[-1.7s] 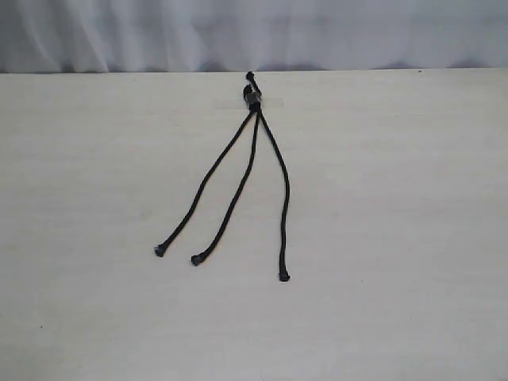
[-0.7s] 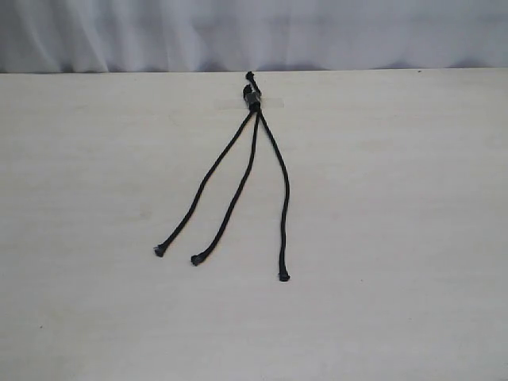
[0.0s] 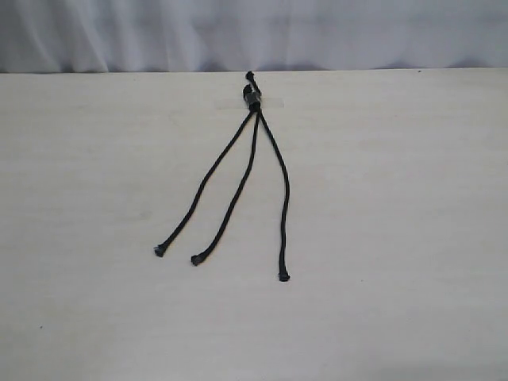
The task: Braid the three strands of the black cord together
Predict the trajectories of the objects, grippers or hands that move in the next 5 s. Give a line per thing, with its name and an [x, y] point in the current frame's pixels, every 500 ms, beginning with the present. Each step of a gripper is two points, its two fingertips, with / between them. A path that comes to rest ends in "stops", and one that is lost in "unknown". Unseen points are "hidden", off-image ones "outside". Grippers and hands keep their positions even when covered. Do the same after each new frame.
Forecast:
black three-strand cord: [241, 179] [241, 179] [241, 179] [243, 179] [239, 173] [225, 162] [226, 168] [226, 168] [227, 168] [234, 170] [248, 162]
robot's left gripper: outside [79, 173]/[80, 173] [199, 215]/[223, 227] [218, 248]/[230, 256] [221, 205]/[222, 206] [107, 166]/[108, 166] [101, 176]/[128, 182] [89, 116]/[92, 117] [78, 96]/[78, 96] stops
robot's right gripper: outside [390, 200]/[394, 199] [385, 211]/[388, 211] [385, 211]/[388, 210] [385, 211]/[388, 210] [382, 204]/[385, 203] [291, 200]/[314, 189] [179, 231]/[206, 216] [168, 227]/[194, 215] [202, 224]/[206, 222] [270, 141]/[273, 139]

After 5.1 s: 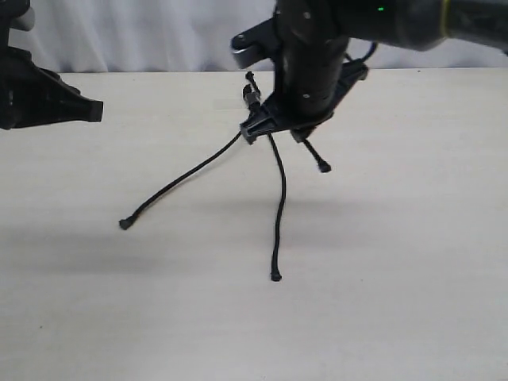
black three-strand cord: [251, 160] [259, 167] [267, 175] [267, 175] [267, 175] [265, 176] [264, 178] [263, 180] [260, 182] stops
robot's left gripper: [78, 98]/[78, 98] [79, 101]/[79, 101] [81, 106]/[84, 107] [180, 130]/[205, 142] [284, 236]/[304, 253] [288, 250]/[289, 250] [181, 202]/[182, 202] [253, 252]/[253, 252] [217, 237]/[218, 238] [192, 226]/[214, 243] [119, 125]/[137, 132]
robot's right gripper: [296, 135]/[299, 133] [358, 186]/[361, 185] [347, 203]/[373, 194] [405, 128]/[408, 128] [422, 155]/[425, 155] [422, 152]/[425, 152] [422, 152]/[425, 152] [422, 149]/[425, 150] [405, 159]/[408, 159] [293, 190]/[308, 184] [244, 241]/[270, 230]

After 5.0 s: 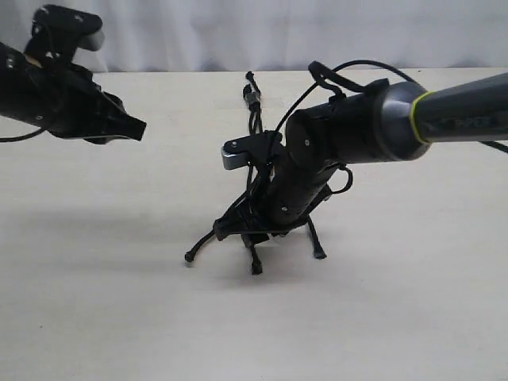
robot's left gripper: [119, 125]/[137, 132] [119, 108]/[119, 108] [119, 108]/[119, 108] [119, 108]/[119, 108] [119, 108]/[119, 108] [119, 110]/[119, 110] [119, 110]/[119, 110] [108, 101]/[108, 101] [18, 87]/[18, 87] outside outside
robot's right gripper: [244, 241]/[270, 230] [256, 242]/[261, 239] [304, 177]/[306, 175] [322, 192]/[324, 190] [280, 231]/[282, 229] [268, 190]/[299, 158] [367, 48]/[371, 45] [419, 149]/[423, 147] [419, 175]/[423, 172] stops

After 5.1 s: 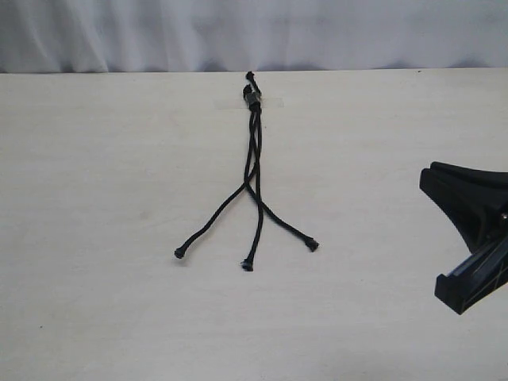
robot's right gripper: [419, 174]/[423, 172] [419, 174]/[423, 172] [419, 174]/[423, 172] [419, 174]/[423, 172] [419, 174]/[423, 172] [433, 201]/[437, 199] outside outside stops

